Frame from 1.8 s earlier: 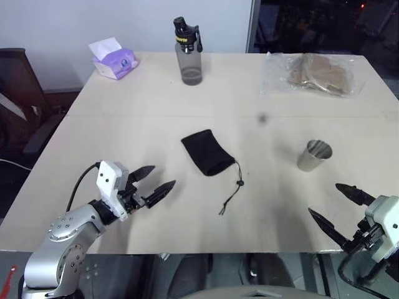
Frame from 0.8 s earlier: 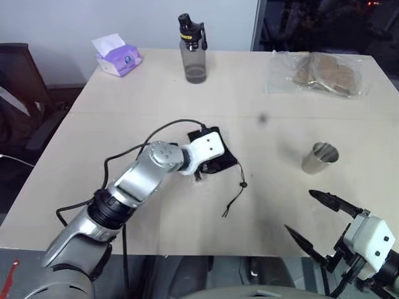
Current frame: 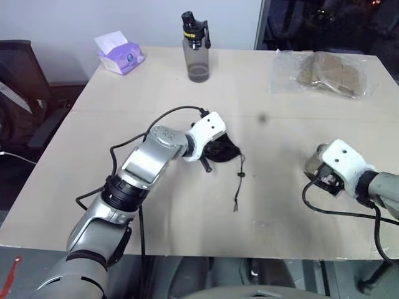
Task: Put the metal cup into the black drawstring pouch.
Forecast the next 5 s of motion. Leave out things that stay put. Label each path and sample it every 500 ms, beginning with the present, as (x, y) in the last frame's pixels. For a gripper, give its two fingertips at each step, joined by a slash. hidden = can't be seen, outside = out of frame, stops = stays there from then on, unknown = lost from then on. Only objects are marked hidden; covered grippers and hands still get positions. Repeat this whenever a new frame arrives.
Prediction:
black drawstring pouch: (216, 143) (222, 136) (228, 129) (223, 131) (212, 139) (208, 143) (201, 137) (199, 138) (199, 140) (196, 140) (201, 118)
metal cup: (322, 160) (294, 157) (266, 154) (250, 154) (246, 148) (238, 146) (228, 154) (229, 145) (229, 142) (223, 151) (216, 141)
left gripper: (227, 149)/(229, 151) (233, 147)/(236, 149) (240, 145)/(242, 148) (235, 146)/(238, 149) (228, 144)/(229, 148) (226, 143)/(227, 147) (223, 141)/(224, 144) (219, 138)/(221, 142) (216, 143)/(217, 146) (214, 143)/(216, 146) (224, 136)/(225, 140)
right gripper: (305, 171)/(322, 153) (281, 164)/(295, 151) (256, 157)/(268, 149) (244, 153)/(253, 150) (243, 146)/(250, 149) (232, 150)/(243, 146) (222, 163)/(236, 152) (223, 152)/(233, 148) (223, 149)/(231, 146) (215, 159)/(229, 150) (209, 149)/(223, 138)

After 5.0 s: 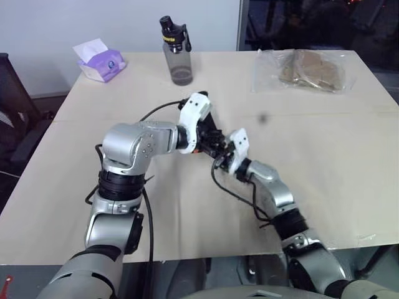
black drawstring pouch: (201, 118) (200, 106) (200, 118) (204, 118) (206, 127) (211, 142) (206, 142) (213, 141) (212, 140) (211, 138) (210, 137)
metal cup: (216, 141) (211, 125) (211, 128) (215, 128) (216, 135) (221, 148) (216, 147) (225, 145) (224, 144) (222, 141) (220, 139)
left gripper: (224, 136)/(225, 140) (224, 121)/(225, 125) (225, 125)/(226, 129) (229, 122)/(230, 125) (233, 126)/(234, 130) (236, 132)/(237, 135) (229, 135)/(231, 138) (231, 132)/(232, 134) (230, 129)/(231, 132) (227, 128)/(229, 130) (225, 126)/(226, 128)
right gripper: (209, 149)/(223, 138) (204, 137)/(218, 125) (206, 138)/(219, 126) (209, 139)/(223, 126) (211, 146)/(224, 133) (210, 158)/(225, 143) (206, 156)/(220, 140) (224, 160)/(237, 133) (237, 152)/(251, 125) (253, 129)/(263, 112) (270, 106)/(276, 99)

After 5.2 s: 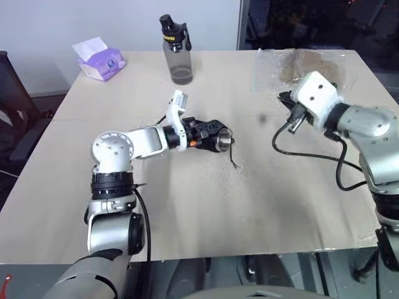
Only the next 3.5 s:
black drawstring pouch: (210, 136) (212, 131) (213, 127) (237, 133) (278, 117) (270, 124) (262, 128) (251, 131)
metal cup: (219, 138) (220, 133) (222, 129) (244, 132) (284, 113) hidden hidden hidden
left gripper: (224, 125)/(225, 128) (225, 119)/(226, 121) (225, 113)/(226, 116) (222, 110)/(223, 112) (239, 96)/(244, 100) (269, 73)/(284, 83) (269, 114)/(272, 117) (246, 115)/(248, 118)
right gripper: (277, 97)/(281, 93) (257, 116)/(261, 112) (236, 141)/(240, 138) (274, 90)/(278, 85) (280, 35)/(283, 30) (266, 60)/(268, 53) (276, 39)/(279, 34) (305, 34)/(309, 29)

